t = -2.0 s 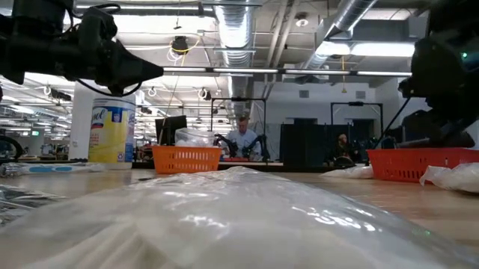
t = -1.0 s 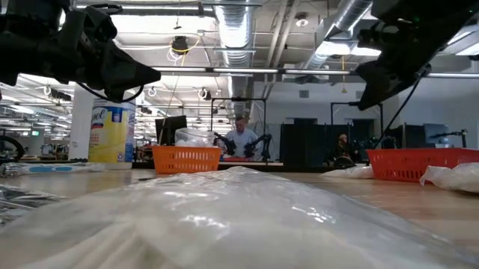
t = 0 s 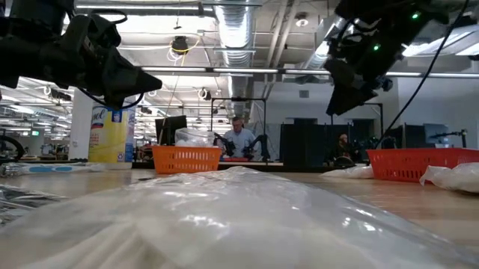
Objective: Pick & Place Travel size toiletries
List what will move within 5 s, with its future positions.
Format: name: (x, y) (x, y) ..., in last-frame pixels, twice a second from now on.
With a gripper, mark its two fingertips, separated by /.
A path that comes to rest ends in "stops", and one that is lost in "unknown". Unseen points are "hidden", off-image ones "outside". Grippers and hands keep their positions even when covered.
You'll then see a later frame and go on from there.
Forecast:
clear bag of cotton swabs and pads: (461, 178) (461, 178) (463, 180) (464, 181) (460, 177) (427, 173) (351, 171) (317, 170) (307, 170) (298, 171) (296, 171)
robot's right gripper: (328, 112)/(336, 112) (381, 132)/(383, 136) (473, 162)/(473, 162) (400, 179)/(400, 179) (392, 139)/(392, 139) outside (472, 188)/(472, 188) (322, 112)/(322, 112) (331, 158)/(331, 158) (280, 170)/(280, 170) (267, 141)/(267, 141)

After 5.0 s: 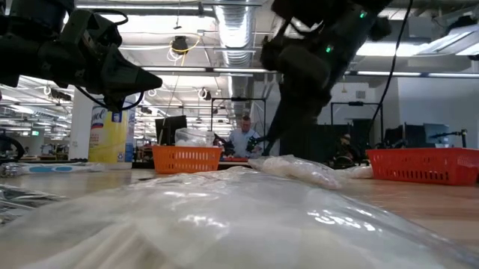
clear bag of cotton swabs and pads: (296, 171) (296, 171) (295, 171) (264, 170) (264, 170) (264, 169) (263, 169) (262, 169) (260, 169) stops
robot's left gripper: (162, 83)/(162, 82) (161, 82)/(161, 81) (160, 81)/(160, 81) (161, 88)/(161, 88) (209, 143)/(211, 129) (209, 164)/(216, 139) (213, 166)/(221, 142) (216, 170)/(225, 147) (218, 169)/(227, 147) (219, 169)/(228, 149) (222, 169)/(230, 148)
robot's right gripper: (267, 141)/(267, 141) (323, 140)/(323, 140) (348, 191)/(348, 191) (312, 183)/(312, 183) (313, 183)/(313, 183) (321, 180)/(321, 180) (274, 161)/(274, 161) (278, 164)/(278, 164) (271, 159)/(271, 159) (300, 171)/(300, 171) (271, 186)/(271, 186)

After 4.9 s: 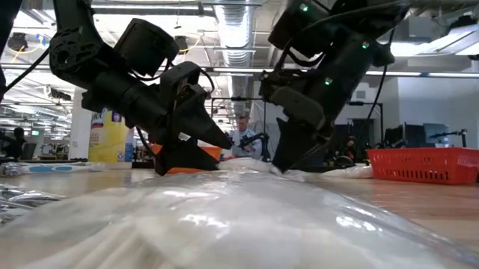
clear bag of cotton swabs and pads: (256, 170) (256, 166) (259, 167) (247, 143) (210, 87) (192, 13) (193, 3) (191, 11) (189, 19) (191, 23) (195, 26)
robot's left gripper: (221, 167)/(229, 146) (245, 181)/(254, 161) (237, 168)/(237, 167) (229, 121)/(229, 121) (189, 65)/(189, 65) outside outside outside outside outside outside
robot's right gripper: (274, 179)/(274, 179) (265, 178)/(265, 178) (278, 156)/(278, 156) (282, 95)/(282, 96) (270, 69)/(271, 81) outside/(238, 20) outside/(216, 18) outside/(205, 33) outside/(195, 30) outside/(197, 51) (219, 4)/(194, 61)

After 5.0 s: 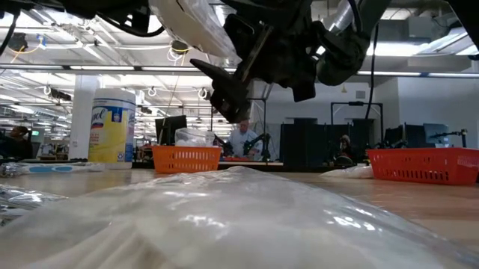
clear bag of cotton swabs and pads: (195, 26) (197, 36) (200, 47) (205, 63) (211, 77) (213, 101) (203, 111) (202, 124) (203, 125) (199, 117) (196, 109)
robot's left gripper: outside (169, 6)/(169, 6) (168, 29)/(168, 29) (172, 56)/(167, 52) (177, 38)/(168, 12) (186, 74)/(183, 46) (189, 62)/(180, 29) (200, 89)/(193, 59) (207, 96)/(200, 66) (203, 85)/(202, 81) (189, 78)/(189, 78)
robot's right gripper: (219, 4)/(194, 61) (217, 9)/(194, 58) (209, 33)/(205, 42) (218, 61)/(215, 68) (224, 80)/(221, 86) (228, 86)/(227, 90) (216, 94)/(216, 97) (214, 117)/(213, 118) (214, 118)/(214, 119) (214, 117)/(214, 119) (233, 106)/(224, 117)

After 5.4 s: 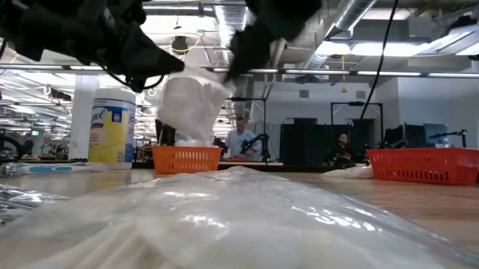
clear bag of cotton swabs and pads: (193, 103) (189, 84) (191, 89) (197, 109) (197, 126) (193, 139) (191, 149) (189, 149) (189, 149) (191, 149) (194, 150)
robot's left gripper: (184, 67)/(184, 67) (176, 67)/(176, 67) (175, 65)/(175, 65) (193, 99)/(193, 99) (186, 104)/(186, 104) (187, 119)/(187, 119) (185, 122)/(189, 118) (167, 123)/(171, 121) (170, 133)/(170, 133) (158, 144)/(158, 144) (170, 149)/(170, 149)
robot's right gripper: (243, 68)/(228, 89) outside outside outside outside outside outside outside outside stops

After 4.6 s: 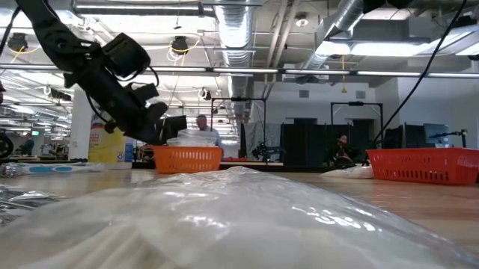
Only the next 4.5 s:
clear bag of cotton swabs and pads: (192, 149) (195, 150) (199, 150) stops
orange plastic basket: (188, 159) (192, 159) (196, 160) (200, 160) stops
clear zip bag of toiletries: (197, 145) (200, 145) (204, 146) stops
robot's left gripper: (160, 145)/(160, 145) (171, 149)/(171, 149) (180, 130)/(180, 130) (186, 112)/(186, 112) (193, 99)/(193, 99) (174, 30)/(174, 30) (124, 112)/(124, 112) (72, 144)/(76, 144) (62, 154)/(79, 158) (66, 172)/(80, 177)

